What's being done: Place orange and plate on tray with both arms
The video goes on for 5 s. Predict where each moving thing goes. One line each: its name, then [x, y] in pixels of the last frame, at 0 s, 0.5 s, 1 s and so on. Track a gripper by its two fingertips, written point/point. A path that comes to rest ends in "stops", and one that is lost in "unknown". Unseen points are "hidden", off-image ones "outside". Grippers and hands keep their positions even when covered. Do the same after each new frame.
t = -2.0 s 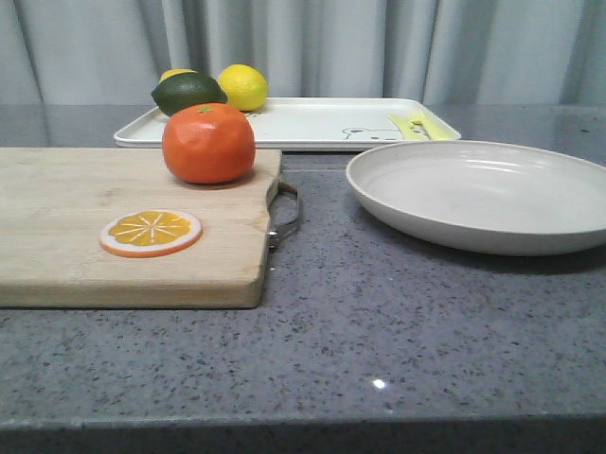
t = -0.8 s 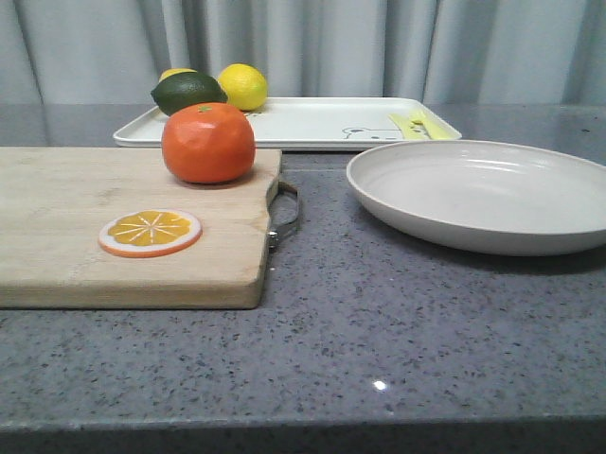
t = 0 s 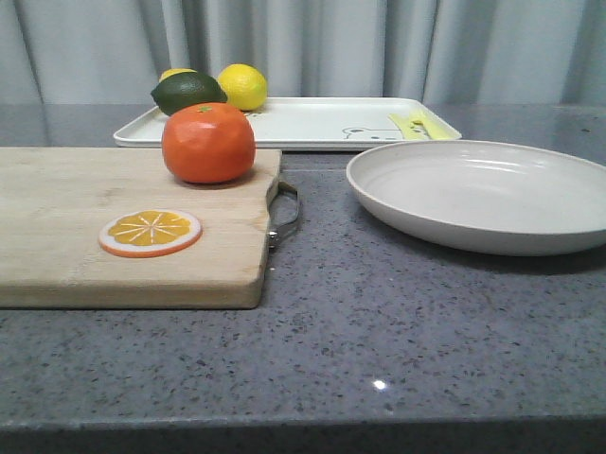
whole orange: [208, 143] [208, 143] [208, 143] [208, 143] [208, 143] [208, 143] [207, 143] [239, 122] [315, 102] [472, 151] [469, 168]
robot's left gripper: outside outside outside outside [143, 30]/[209, 16] [186, 113]/[251, 102] [189, 130]/[244, 122] [194, 117]/[244, 110] [309, 87]/[362, 74] [450, 146]/[511, 140] [447, 151]/[515, 146]

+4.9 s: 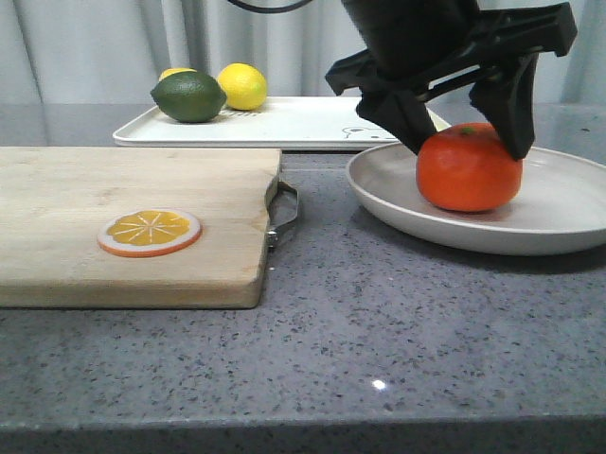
robot's left gripper: [449, 151]/[513, 146] [446, 151]/[517, 145] [457, 65]/[515, 53] [443, 18]/[444, 18] outside outside outside stops
robot's right gripper: outside outside outside outside outside outside outside outside [587, 163]/outside [590, 167]/outside [597, 170]/outside

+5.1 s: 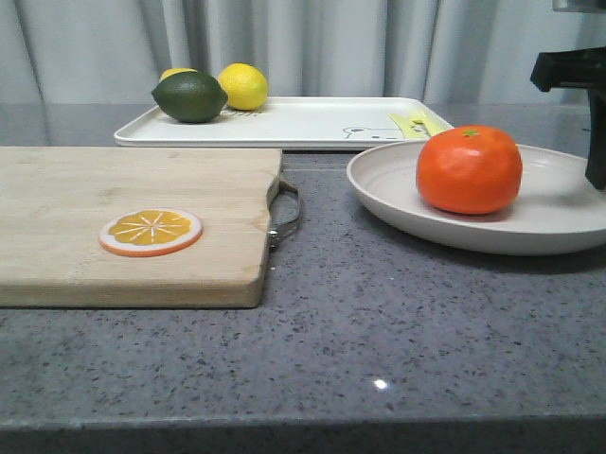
whole orange: [469, 170] [441, 140] [414, 111] [352, 70] [311, 63] [304, 95] [301, 98] [299, 101] stops
round white plate: [487, 197] [469, 164] [452, 131] [379, 90] [329, 80] [319, 108] [317, 111] [314, 115] stops
robot's right gripper: [602, 178]/outside [601, 184]/outside [567, 109]/[571, 110] [482, 81]/[486, 82] [420, 80]/[423, 82] [402, 116]/[405, 117] [395, 112]/[406, 117] [398, 66]/[417, 75] [422, 4]/[422, 4] outside outside

